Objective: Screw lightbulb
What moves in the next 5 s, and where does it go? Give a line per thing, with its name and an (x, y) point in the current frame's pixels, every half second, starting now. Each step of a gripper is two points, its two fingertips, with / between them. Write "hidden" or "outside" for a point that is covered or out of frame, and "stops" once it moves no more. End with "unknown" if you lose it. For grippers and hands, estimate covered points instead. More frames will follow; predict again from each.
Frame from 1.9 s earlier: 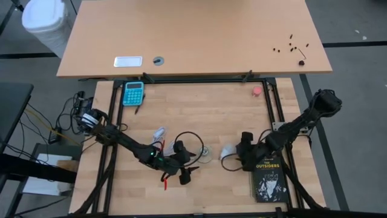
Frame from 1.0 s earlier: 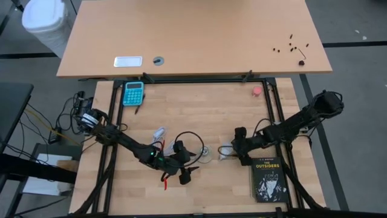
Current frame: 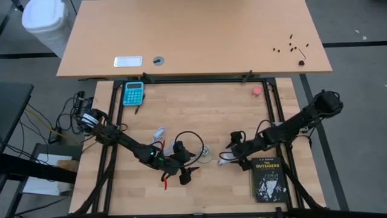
white lamp socket with cord: (204, 154) (204, 154) (204, 154) (204, 154) (204, 154) (204, 154) (204, 154) (204, 154) (205, 154) (206, 152) (209, 144)
robot's left gripper: (196, 156)/(199, 167) (196, 156)/(199, 168) (195, 157)/(198, 169) (196, 158)/(198, 169) (196, 158)/(198, 169) (196, 158)/(198, 169) (195, 158)/(198, 169) (193, 156)/(196, 167) (194, 148)/(198, 160) (202, 141)/(205, 153) (208, 128)/(211, 137)
robot's right gripper: (230, 162)/(226, 148) (227, 165)/(222, 150) (223, 167)/(218, 155) (222, 168)/(217, 156) (223, 166)/(219, 155) (223, 166)/(219, 154) (223, 166)/(220, 156) (221, 162)/(217, 152) (221, 151)/(218, 139) (225, 144)/(223, 133) (230, 143)/(228, 131)

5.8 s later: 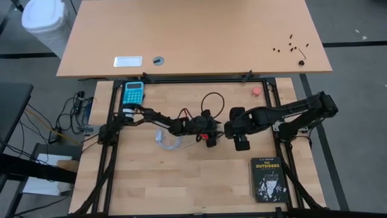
robot's left gripper: (222, 124)/(224, 132) (222, 128)/(224, 137) (218, 133)/(221, 142) (210, 138)/(213, 148) (205, 134)/(209, 143) (211, 130)/(214, 139) (205, 129)/(209, 138) (207, 126)/(211, 135) (210, 127)/(213, 136) stops
robot's right gripper: (233, 137)/(232, 125) (231, 134)/(230, 123) (230, 135)/(229, 123) (231, 135)/(229, 123) (230, 134)/(228, 123) (228, 133)/(226, 121) (221, 130)/(219, 119) (218, 129)/(216, 119) (218, 129)/(216, 119) (213, 135)/(210, 124) (217, 133)/(213, 122)

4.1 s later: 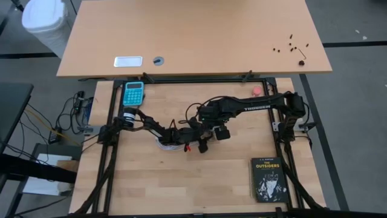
robot's left gripper: (211, 127)/(214, 136) (212, 126)/(216, 135) (213, 126)/(216, 135) (210, 126)/(214, 135) (210, 127)/(214, 137) (210, 127)/(214, 136) (207, 129)/(211, 139) (197, 135)/(201, 144) (200, 133)/(204, 141) (204, 127)/(208, 136) (208, 129)/(212, 137)
robot's right gripper: (217, 129)/(215, 119) (213, 135)/(210, 124) (217, 133)/(213, 122) (218, 128)/(215, 117) (218, 128)/(215, 118) (215, 130)/(212, 119) (215, 132)/(212, 121) (212, 134)/(209, 123) (211, 136)/(209, 125) (211, 134)/(209, 123) (211, 131)/(209, 121)

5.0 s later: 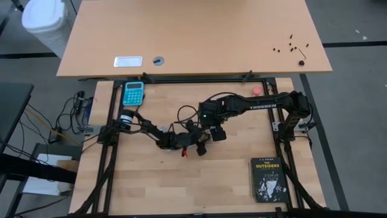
robot's right gripper: (211, 131)/(209, 121) (211, 133)/(208, 122) (208, 135)/(205, 124) (209, 137)/(207, 126) (206, 138)/(205, 126) (204, 134)/(205, 121) (202, 131)/(203, 118) (210, 123)/(213, 109) (219, 131)/(225, 119) (221, 133)/(227, 122) (213, 136)/(218, 126)

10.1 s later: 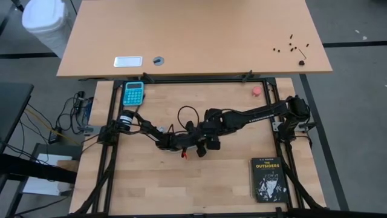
robot's right gripper: (208, 136)/(209, 123) (209, 137)/(209, 125) (208, 135)/(210, 124) (204, 130)/(209, 121) (200, 130)/(204, 119) (212, 129)/(212, 116) (228, 133)/(227, 121) (220, 136)/(219, 124) (216, 136)/(215, 125) (217, 138)/(216, 126) (226, 135)/(226, 124)

